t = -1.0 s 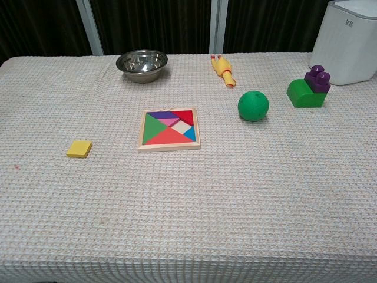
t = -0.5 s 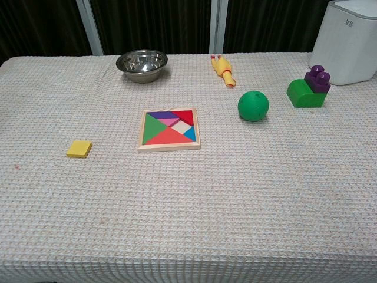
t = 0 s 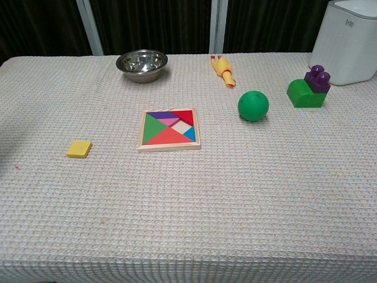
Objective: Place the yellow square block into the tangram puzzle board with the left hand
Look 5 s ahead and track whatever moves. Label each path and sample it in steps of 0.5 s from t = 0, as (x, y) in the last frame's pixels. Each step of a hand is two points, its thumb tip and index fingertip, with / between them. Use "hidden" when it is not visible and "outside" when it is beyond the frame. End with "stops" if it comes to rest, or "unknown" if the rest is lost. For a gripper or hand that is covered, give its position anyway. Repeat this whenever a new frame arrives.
yellow square block: (80, 149) (80, 149) (80, 149) (80, 149) (80, 149) (79, 149) (85, 139) (129, 113) (162, 116) (173, 121) (177, 122)
robot hand: outside (38, 172)/(63, 115) (65, 165)/(85, 124) (69, 163)/(83, 134) (76, 160)/(89, 138) (77, 158)/(86, 140) (82, 147)/(92, 130) (126, 122)/(137, 106) (157, 123)/(170, 110) (167, 128)/(182, 116) (171, 128)/(186, 117)

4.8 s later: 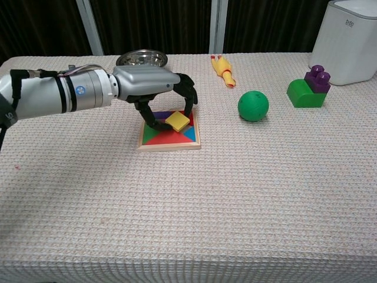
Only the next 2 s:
robot hand: (171, 127)/(186, 116) (171, 128)/(185, 117) (174, 128)/(188, 118) (175, 129)/(194, 115) (164, 121)/(187, 101)

